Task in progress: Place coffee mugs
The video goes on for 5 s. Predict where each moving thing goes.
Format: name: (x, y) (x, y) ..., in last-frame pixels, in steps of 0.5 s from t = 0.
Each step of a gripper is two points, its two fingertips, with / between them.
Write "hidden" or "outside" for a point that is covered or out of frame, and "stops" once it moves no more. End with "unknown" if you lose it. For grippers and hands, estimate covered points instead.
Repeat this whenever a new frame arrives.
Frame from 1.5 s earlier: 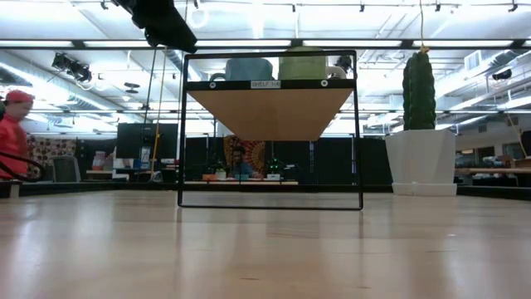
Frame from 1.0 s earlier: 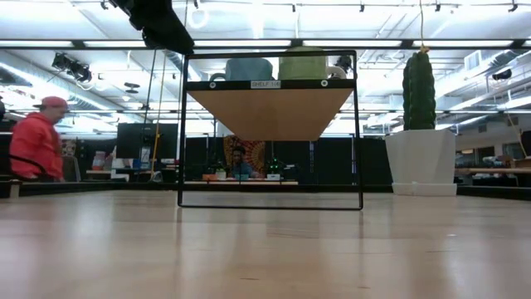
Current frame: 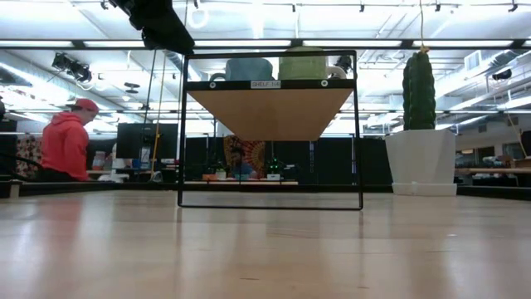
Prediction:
teal mug with white handle: hidden hidden hidden hidden (503, 113) (471, 90) (432, 62) (392, 37) (349, 32) (317, 39) (310, 47)
robot's left gripper: (193, 55)/(193, 46) (193, 55)/(193, 46) (193, 55)/(193, 46) (192, 54)/(192, 43) (192, 53)/(192, 42) (187, 51)/(186, 38) (187, 50)/(185, 37) (187, 50)/(185, 37) (189, 47)/(188, 34) (190, 47)/(188, 34) (185, 52)/(182, 39)
robot's right gripper: outside outside outside outside outside outside (493, 41)/(488, 46) (431, 20)/(428, 25) (382, 22)/(380, 27) (350, 29)/(349, 33) (343, 41)/(342, 45)

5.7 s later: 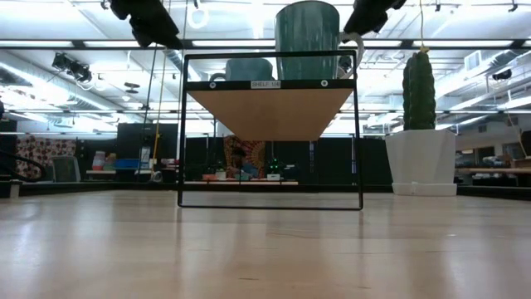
robot's left gripper: (181, 48)/(177, 34) (99, 39)/(82, 9) outside outside outside outside outside outside outside outside (8, 57)/outside
robot's right gripper: (346, 32)/(342, 41) outside/(354, 15) outside (408, 3)/(399, 10) (405, 12)/(396, 17) (406, 8)/(397, 14) (405, 7)/(397, 13) (402, 2)/(394, 10) stops

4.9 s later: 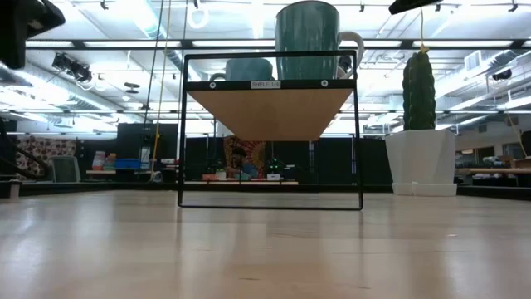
yellow faceted mug: hidden hidden hidden hidden hidden hidden hidden hidden (3, 116) (48, 85) (106, 50)
robot's left gripper: (13, 70)/outside outside outside outside outside outside outside outside outside (2, 80)/outside (63, 74)/(55, 72)
robot's right gripper: (400, 2)/(391, 10) (401, 1)/(391, 9) (401, 1)/(391, 9) (395, 9)/(386, 16) (393, 2)/(384, 11) outside/(382, 8) outside/(381, 5) outside/(381, 5) outside/(382, 6) outside/(400, 17) outside

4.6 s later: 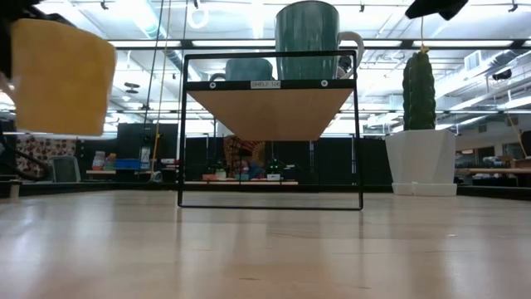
yellow faceted mug: (60, 77) (118, 43) (183, 29) (226, 43) (238, 49) (244, 52) stops
robot's left gripper: (20, 79)/(10, 76) (81, 61)/(74, 59) (160, 30)/(157, 27) (200, 53)/(197, 50) (211, 62)/(208, 59) (219, 66)/(214, 60) (212, 53)/(203, 43) (196, 29)/(190, 20) (187, 45)/(183, 39) (162, 59)/(158, 53) (142, 65)/(135, 57)
robot's right gripper: outside/(407, 15) outside outside/(429, 1) outside/(428, 0) outside outside outside/(427, 12) (432, 15)/(425, 29) (418, 21)/(414, 33) (428, 30)/(425, 42) (417, 59)/(417, 70)

